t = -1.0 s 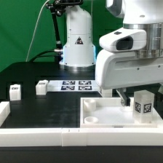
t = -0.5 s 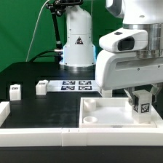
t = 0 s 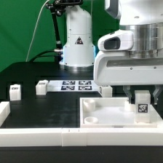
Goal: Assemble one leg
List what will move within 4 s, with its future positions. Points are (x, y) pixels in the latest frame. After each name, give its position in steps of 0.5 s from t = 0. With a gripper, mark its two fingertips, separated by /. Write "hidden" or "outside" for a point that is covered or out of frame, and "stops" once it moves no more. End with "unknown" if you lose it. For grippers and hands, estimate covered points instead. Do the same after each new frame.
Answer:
white table leg with tags: (143, 107) (142, 107) (143, 107) (143, 107) (143, 107) (143, 107) (142, 107) (136, 107) (130, 107)
white square tabletop: (118, 113) (118, 113) (118, 113) (118, 113) (118, 113) (118, 113) (117, 113) (111, 113) (106, 112)
gripper: (135, 103)/(149, 103) (136, 102)/(148, 105) (136, 101)/(148, 105) (129, 101)/(158, 105) (129, 104)/(160, 102) (129, 107)/(155, 102) (136, 105)/(148, 103) (135, 104)/(149, 104) (126, 103)/(138, 106)

